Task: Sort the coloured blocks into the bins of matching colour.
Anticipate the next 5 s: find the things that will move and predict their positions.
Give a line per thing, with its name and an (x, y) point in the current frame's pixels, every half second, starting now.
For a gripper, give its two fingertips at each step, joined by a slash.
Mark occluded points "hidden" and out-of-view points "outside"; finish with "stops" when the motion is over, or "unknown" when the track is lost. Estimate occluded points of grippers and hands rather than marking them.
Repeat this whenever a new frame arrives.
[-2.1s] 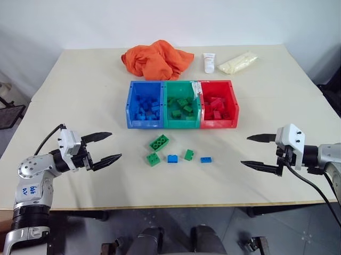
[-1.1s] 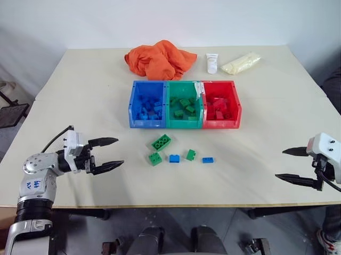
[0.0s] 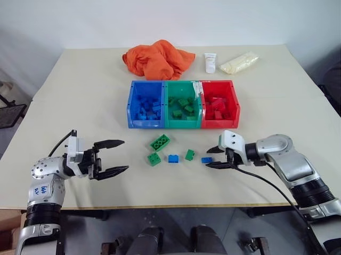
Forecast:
flat blue block: (207, 160) (203, 138) (162, 114) (133, 118) (136, 118) (139, 117) (139, 117) (138, 118) (136, 118) (135, 118) (133, 118)
small green block: (190, 155) (188, 155) (184, 155) (183, 155) (185, 155) (187, 155) (187, 155) (186, 143) (183, 113) (176, 96) (167, 112)
tall blue block: (173, 159) (172, 159) (168, 159) (166, 159) (169, 159) (170, 159) (170, 159) (170, 159) (169, 159) (168, 159) (166, 160)
square green block: (154, 159) (152, 159) (148, 160) (147, 161) (150, 160) (151, 159) (151, 159) (151, 159) (150, 160) (148, 160) (147, 161)
long green block: (160, 142) (158, 142) (154, 143) (152, 144) (155, 143) (157, 143) (157, 143) (157, 143) (155, 143) (154, 144) (152, 144)
left gripper: (125, 142)/(129, 167) (124, 140)/(130, 163) (124, 138)/(131, 161) (125, 138)/(132, 161) (126, 137)/(133, 160) (127, 138)/(133, 161) (127, 140)/(133, 164) (126, 141)/(133, 165) (125, 139)/(133, 163) (124, 136)/(132, 159) (125, 133)/(132, 157)
right gripper: (206, 152)/(205, 165) (202, 135)/(201, 141) (164, 103)/(162, 109) (149, 99)/(145, 109) (195, 119)/(192, 143) (226, 143)/(225, 165) (192, 148)/(194, 169) (183, 136)/(185, 155) (184, 106)/(180, 122) (180, 84)/(174, 100) (180, 86)/(173, 110)

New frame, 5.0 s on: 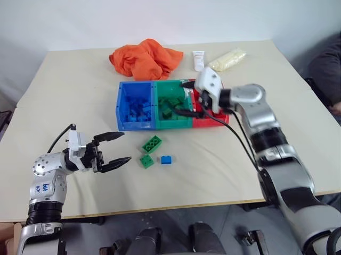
flat blue block: (133, 118) (139, 118) (139, 118) (140, 117) (139, 117) (135, 118) (132, 119) (133, 119) (132, 119) (142, 117) (143, 117)
small green block: (167, 112) (173, 112) (173, 112) (174, 112) (174, 112) hidden (166, 112) hidden (166, 112) (176, 112) (178, 112)
tall blue block: (166, 160) (170, 159) (170, 159) (172, 159) (171, 159) (152, 113) (140, 112) (141, 113) (140, 114) (150, 113) (151, 113)
square green block: (147, 161) (151, 159) (151, 159) (153, 159) (152, 159) (149, 160) (146, 161) (147, 161) (146, 161) (154, 159) (155, 159)
long green block: (152, 144) (157, 143) (157, 143) (158, 143) (157, 143) (154, 144) (152, 144) (153, 144) (151, 144) (160, 142) (161, 142)
left gripper: (125, 133)/(132, 157) (125, 140)/(132, 163) (125, 140)/(132, 163) (124, 144)/(131, 168) (122, 146)/(130, 170) (123, 145)/(131, 169) (123, 143)/(131, 167) (119, 144)/(128, 168) (101, 155)/(111, 178) (101, 162)/(111, 187) (143, 153)/(153, 174)
right gripper: (180, 86)/(173, 110) (231, 152)/(231, 176) (222, 144)/(221, 167) (179, 146)/(178, 165) (165, 156)/(165, 164) (151, 103)/(147, 113) (144, 86)/(135, 98) (169, 93)/(164, 118) (220, 126)/(221, 150) (224, 129)/(224, 154) (227, 133)/(226, 159)

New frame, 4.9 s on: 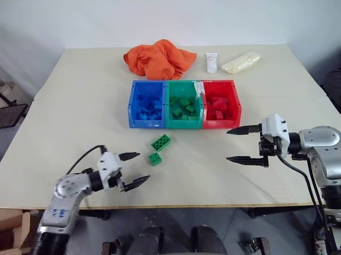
square green block: (155, 159) (156, 159) (158, 151) (170, 119) (176, 116) (183, 113) (187, 112) stops
long green block: (161, 142) (161, 142) (162, 142) (163, 142) (162, 142) (161, 142) (161, 142) (161, 142) (161, 142) (165, 139) (170, 130)
left gripper: (141, 154)/(150, 176) (155, 150)/(162, 166) (158, 146)/(164, 156) (163, 115)/(173, 127) (155, 120)/(164, 137) (147, 125)/(155, 147) (119, 145)/(126, 169) (113, 154)/(120, 176) (155, 133)/(162, 155) (165, 132)/(173, 151) (168, 124)/(178, 135)
right gripper: (226, 133)/(226, 158) (231, 134)/(228, 159) (234, 135)/(230, 160) (240, 132)/(235, 159) (240, 129)/(235, 155) (239, 126)/(235, 151) (237, 128)/(238, 154) (239, 127)/(239, 152) (240, 132)/(241, 158) (248, 133)/(247, 160) (250, 130)/(247, 157)

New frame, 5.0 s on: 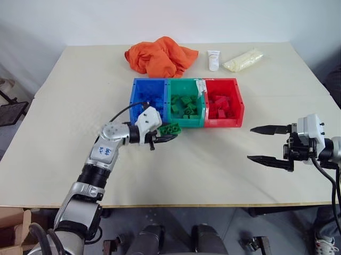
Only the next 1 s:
long green block: (170, 130) (180, 102) (180, 112)
left gripper: (168, 124)/(178, 135) (178, 93)/(189, 106) (176, 82)/(189, 102)

